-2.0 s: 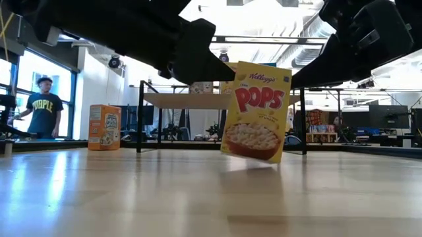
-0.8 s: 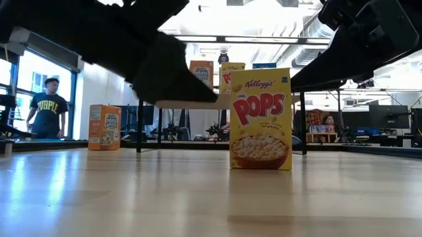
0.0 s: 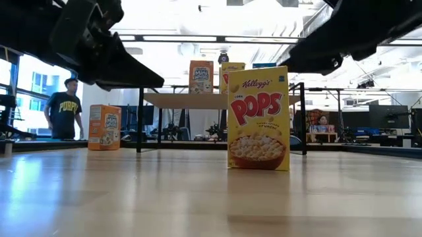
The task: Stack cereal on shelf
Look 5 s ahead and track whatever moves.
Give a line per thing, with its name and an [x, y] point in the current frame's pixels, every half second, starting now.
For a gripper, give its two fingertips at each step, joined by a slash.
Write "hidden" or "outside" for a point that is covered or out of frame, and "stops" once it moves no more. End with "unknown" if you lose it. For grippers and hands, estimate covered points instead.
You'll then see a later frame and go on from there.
yellow Corn Pops box: [258, 119] [258, 119] [258, 119] [258, 119] [258, 119] [258, 119] [258, 119] [258, 119] [240, 85] [228, 61] [235, 72]
robot's left gripper: [164, 84]/[164, 84] [164, 87]/[164, 86] [174, 94]/[174, 93] [177, 104]/[177, 104] [170, 109]/[170, 109] [169, 110]/[169, 110] [170, 111]/[170, 111] [169, 112]/[169, 111] [170, 111]/[170, 110] [173, 110]/[173, 110] [175, 103]/[175, 103]
robot's right gripper: [290, 53]/[279, 68] [290, 33]/[278, 61] outside/[267, 36] [256, 7]/[254, 49] [250, 73]/[260, 83] [247, 87]/[256, 95] [251, 88]/[257, 95] [254, 88]/[258, 95] [233, 49]/[236, 57] [229, 49]/[229, 50] [235, 61]/[235, 62]

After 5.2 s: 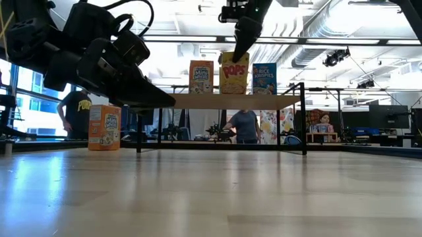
robot's left gripper: [175, 103]/[175, 103] [175, 103]/[175, 103] [175, 103]/[175, 103] [177, 102]/[176, 102] [177, 102]/[176, 102] [198, 76]/[198, 76] [174, 80]/[171, 78] outside outside outside outside
robot's right gripper: [234, 63]/[234, 63] [232, 63]/[232, 62] [227, 58]/[227, 56] [235, 28]/[235, 27] [245, 31]/[245, 32] [265, 35]/[265, 35] [275, 24]/[275, 24] [281, 17]/[281, 17] [288, 13]/[288, 13] stops

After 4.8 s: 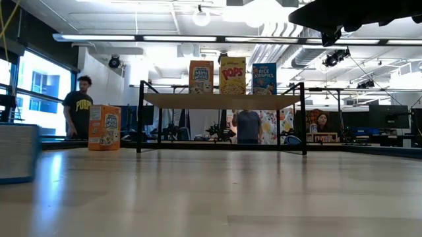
blue Rice Krispies box: [4, 153] [34, 152] [69, 151] [69, 151] [69, 152] [78, 148] [99, 139] [121, 130] [129, 116] [138, 101] [142, 100]
robot's left gripper: outside outside [143, 90]/[143, 90] [51, 94]/[51, 94] [65, 137]/[65, 137] [85, 138]/[85, 138] [94, 125]/[94, 125] [107, 98]/[107, 98] [112, 82]/[112, 82] [107, 68]/[107, 68] [97, 53]/[97, 53]
robot's right gripper: [289, 15]/[289, 15] [289, 15]/[289, 15] [294, 11]/[294, 11] [256, 54]/[256, 54] [180, 118]/[180, 118] [150, 150]/[150, 150] [150, 142]/[150, 142] [153, 110]/[153, 110] [155, 96]/[155, 96] [150, 68]/[150, 68] [147, 59]/[147, 59]

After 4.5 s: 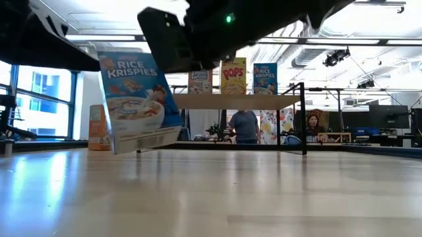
blue Rice Krispies box: [138, 101] [142, 100] [146, 99] [143, 100] [127, 93] [120, 91] [126, 96] [143, 104] [155, 107] [161, 107] [160, 107]
robot's left gripper: [107, 68]/[107, 68] [97, 53]/[97, 53] [105, 52]/[105, 52] [114, 37]/[113, 37] [109, 16]/[106, 18] outside [56, 16]/[55, 16] [102, 79]/[102, 79] [130, 102]/[130, 102] [121, 90]/[121, 90] [113, 96]/[113, 96]
robot's right gripper: [150, 68]/[150, 68] [147, 59]/[147, 59] [152, 51]/[152, 51] [169, 67]/[171, 65] [172, 84]/[182, 77] [179, 88]/[189, 79] [182, 87]/[191, 78] [230, 34]/[233, 37] [213, 16]/[218, 40] [166, 23]/[186, 56] [150, 28]/[176, 67]

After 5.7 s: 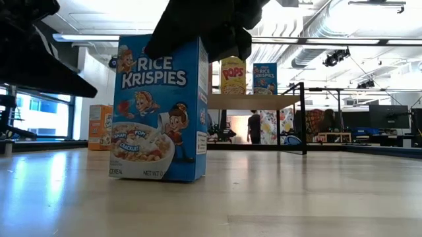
blue Rice Krispies box: [159, 106] [159, 51] [229, 9] [256, 42] [266, 70] [262, 76] stops
robot's left gripper: [97, 95]/[97, 95] [102, 106]/[102, 106] [138, 81]/[138, 81] [156, 69]/[156, 69] [157, 74]/[157, 74] [157, 74]/[157, 74] [157, 74]/[157, 74] [157, 74]/[157, 74] [157, 75]/[157, 74] [162, 75]/[162, 75] [165, 58]/[166, 56]
robot's right gripper: [154, 53]/[169, 69] [158, 9]/[167, 27] outside [265, 20]/[263, 23] [262, 56]/[261, 57] [260, 65]/[259, 65] [261, 60]/[261, 59] [257, 52]/[258, 52] [257, 62]/[257, 62] [262, 43]/[263, 43] [276, 21]/[276, 22]

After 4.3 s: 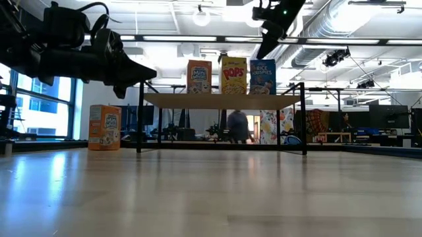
orange Mini Wheats box: [105, 128] [105, 128] [105, 128] [105, 128] [105, 128] [105, 128] [105, 128] [105, 118] [113, 76] [138, 41] [174, 61]
robot's left gripper: [157, 74]/[157, 74] [169, 75]/[169, 74] [143, 51]/[143, 51] [112, 78]/[117, 75] [106, 91]/[117, 88] [96, 108]/[108, 107] [102, 115]/[112, 114] [101, 114]/[107, 114] [110, 66]/[115, 66] [132, 33]/[134, 30] [169, 51]/[170, 48]
robot's right gripper: [258, 60]/[258, 60] [275, 27]/[275, 27] [274, 19]/[274, 19] [272, 28]/[272, 28] [272, 25]/[272, 25] stops

